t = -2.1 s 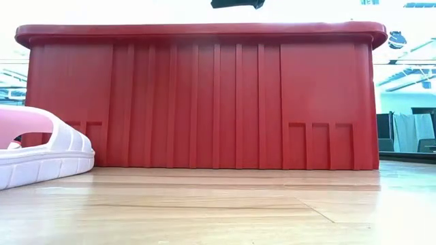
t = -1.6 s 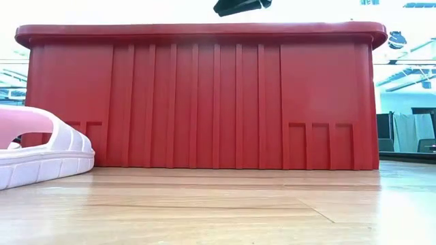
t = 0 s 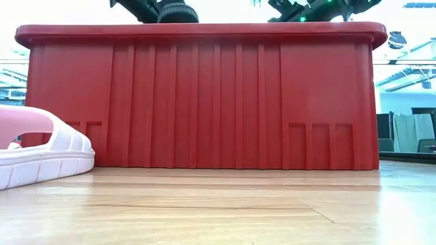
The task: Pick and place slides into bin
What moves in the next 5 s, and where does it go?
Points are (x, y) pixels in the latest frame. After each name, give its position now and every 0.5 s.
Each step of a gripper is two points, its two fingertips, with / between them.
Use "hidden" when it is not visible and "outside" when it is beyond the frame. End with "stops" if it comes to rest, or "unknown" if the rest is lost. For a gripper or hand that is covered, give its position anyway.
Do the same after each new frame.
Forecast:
left gripper: (187, 78)/(170, 78) (163, 92)/(143, 92) (140, 105)/(119, 105) (128, 117)/(108, 117) (123, 125)/(103, 125) (123, 126)/(102, 126) (123, 126)/(102, 126) (123, 128)/(104, 128) stops
right gripper: (251, 54)/(255, 59) (255, 61)/(260, 66) (255, 61)/(260, 66) (255, 61)/(260, 66) (255, 61)/(260, 66) (258, 67)/(262, 71) stops

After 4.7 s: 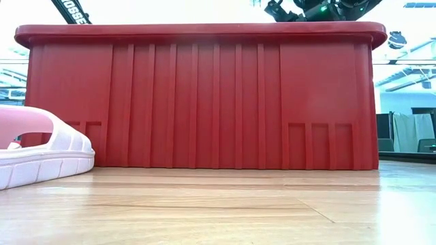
left gripper: (123, 129)/(106, 129) (123, 129)/(106, 129) (123, 129)/(106, 129) (123, 129)/(106, 129) (123, 129)/(106, 129) (135, 115)/(112, 115) (147, 101)/(118, 101) (148, 77)/(114, 78) (145, 46)/(106, 50) (141, 10)/(94, 19) outside
right gripper: (258, 67)/(262, 71) (258, 67)/(262, 71) (258, 67)/(262, 71) (258, 67)/(262, 71) (258, 67)/(262, 71) (258, 67)/(262, 71) (258, 67)/(262, 71) (248, 54)/(252, 58) (238, 38)/(241, 43) (235, 25)/(237, 30) (232, 17)/(234, 22)

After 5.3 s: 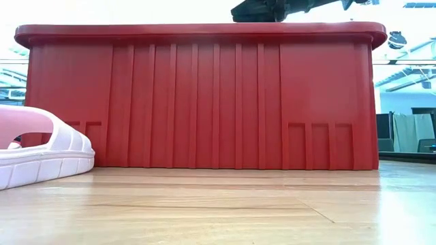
pink slide sandal: (35, 146) (35, 146) (35, 146) (35, 146) (35, 146) (35, 146) (35, 146) (35, 146) (35, 146) (42, 148) (46, 148)
pink slide sandal: (11, 144) (11, 144) (11, 144) (11, 144) (11, 144) (12, 144) (13, 144) (15, 143) hidden (10, 99) (35, 70)

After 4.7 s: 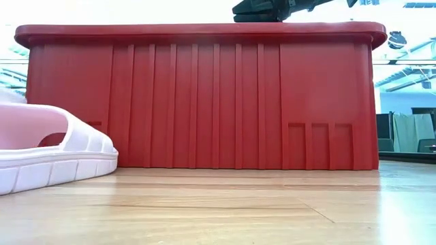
pink slide sandal: (10, 99) (52, 51) (95, 3) (114, 6) (129, 14) hidden hidden hidden hidden hidden hidden
left gripper: outside outside outside outside outside (133, 58)/(126, 60) (129, 78)/(122, 80) (122, 104)/(115, 106) (118, 115)/(111, 117) stops
right gripper: (233, 10)/(234, 19) (233, 10)/(234, 19) (233, 10)/(234, 19) (233, 15)/(235, 22) (238, 29)/(240, 34) (241, 38)/(244, 43) (245, 47)/(249, 52) stops

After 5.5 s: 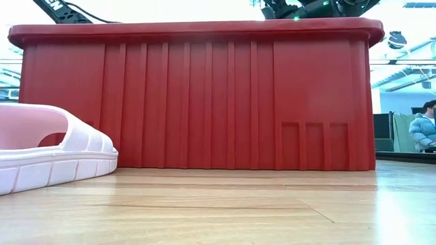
left gripper: (119, 116)/(109, 117) (123, 115)/(107, 116) (126, 113)/(104, 115) (129, 112)/(102, 114) (136, 95)/(106, 97) (140, 77)/(108, 79) (140, 55)/(106, 59) outside outside outside (66, 24)/(34, 31)
right gripper: (247, 48)/(251, 52) (247, 45)/(251, 50) (247, 43)/(251, 48) (247, 41)/(251, 46) (246, 40)/(250, 44) (242, 34)/(246, 39) (233, 20)/(236, 27) (232, 6)/(233, 15) (232, 5)/(233, 9) stops

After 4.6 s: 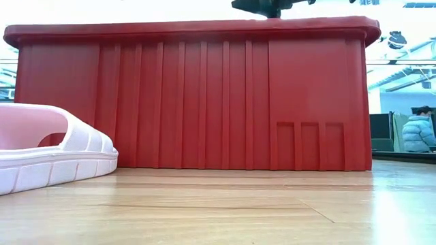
pink slide sandal: (46, 148) (46, 148) (46, 148) (46, 148) (46, 148) (47, 148) (49, 148) (48, 144) (52, 122) (65, 64) (99, 11)
left gripper: outside (66, 24)/(34, 31) (55, 36)/(19, 43) (49, 65)/(8, 77) (57, 104)/(21, 121) (78, 121)/(52, 140) (80, 118)/(63, 133) (74, 116)/(65, 130) (68, 80)/(61, 95) outside outside

